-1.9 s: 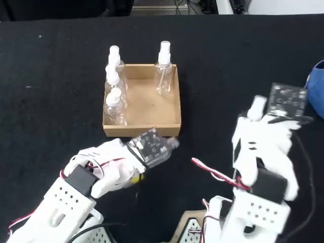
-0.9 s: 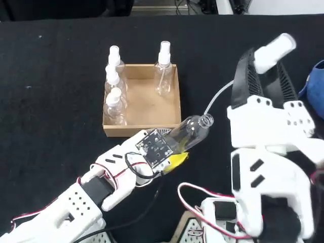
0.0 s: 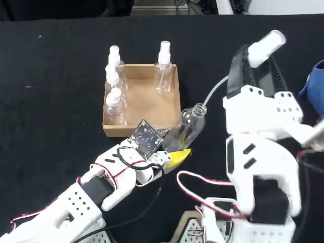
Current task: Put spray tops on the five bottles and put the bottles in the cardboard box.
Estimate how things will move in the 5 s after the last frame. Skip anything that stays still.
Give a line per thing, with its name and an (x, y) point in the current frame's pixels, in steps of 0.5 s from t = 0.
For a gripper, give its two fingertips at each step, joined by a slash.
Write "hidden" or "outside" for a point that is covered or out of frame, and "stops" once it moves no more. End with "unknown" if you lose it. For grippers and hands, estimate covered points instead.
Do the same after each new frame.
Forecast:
clear plastic bottle: (185, 130) (186, 129) (183, 129) (182, 128) (175, 119) (181, 128) (188, 129) (186, 128) (184, 129) (182, 131) (177, 123)
white spray top with tube: (258, 56) (247, 62) (197, 94) (198, 103) (187, 93) (193, 100) (208, 105) (200, 104) (195, 105) (190, 105) (187, 98)
left gripper: (171, 129)/(191, 149) (171, 127)/(192, 147) (171, 127)/(192, 147) (169, 125)/(191, 146) (162, 117)/(184, 137) (169, 123)/(190, 143) (173, 128)/(194, 149) (171, 127)/(192, 148) (170, 126)/(191, 147) (169, 131)/(191, 157) (153, 131)/(178, 157)
right gripper: (247, 44)/(266, 49) (237, 51)/(255, 56) (187, 89)/(209, 88) (187, 96)/(223, 86) (176, 109)/(225, 93) (174, 117)/(225, 102) (175, 125)/(223, 111) (174, 123)/(209, 111) (172, 123)/(203, 111) (169, 125)/(198, 112) (166, 117)/(195, 105)

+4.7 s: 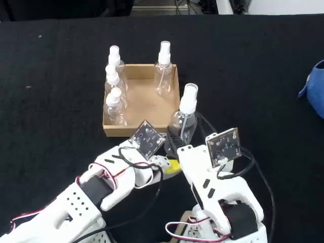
clear plastic bottle: (180, 132) (175, 117) (175, 109) (173, 105) (171, 103) (168, 101) (166, 102) (165, 103) stops
white spray top with tube: (187, 104) (187, 94) (188, 91) (185, 87) (178, 84) (172, 80) (167, 80) (165, 82) (165, 83) (164, 85) (168, 85)
left gripper: (169, 134)/(190, 163) (142, 129)/(170, 153) (89, 112)/(112, 118) (64, 103)/(84, 100) (56, 99)/(76, 94) (48, 94)/(67, 88) (45, 93)/(64, 85) stops
right gripper: (168, 126)/(196, 112) (164, 111)/(194, 100) (163, 103)/(195, 94) (161, 99)/(191, 90) (158, 97)/(186, 87) (156, 95)/(180, 83) (154, 97)/(176, 85) (153, 100)/(174, 88) (153, 101)/(173, 89) (152, 101)/(173, 90) (154, 101)/(177, 89)

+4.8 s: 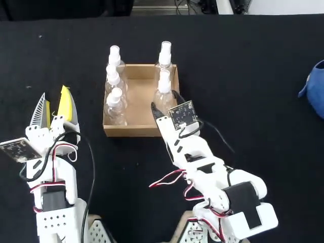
white spray top with tube: (164, 86) (173, 84) (176, 85) (169, 88) (164, 91) (161, 92) stops
left gripper: (45, 93)/(64, 85) (45, 93)/(64, 85) (45, 93)/(64, 85) (45, 93)/(64, 85) (45, 93)/(64, 86) (48, 97)/(66, 90) (55, 111)/(73, 106) (71, 152)/(87, 151) (74, 163)/(91, 165) stops
right gripper: (152, 102)/(173, 90) (156, 99)/(183, 88) (158, 99)/(189, 87) (156, 101)/(190, 89) (163, 102)/(187, 93) (179, 100)/(184, 99) (202, 115)/(208, 113) (216, 156)/(224, 156) (222, 165)/(230, 166) stops

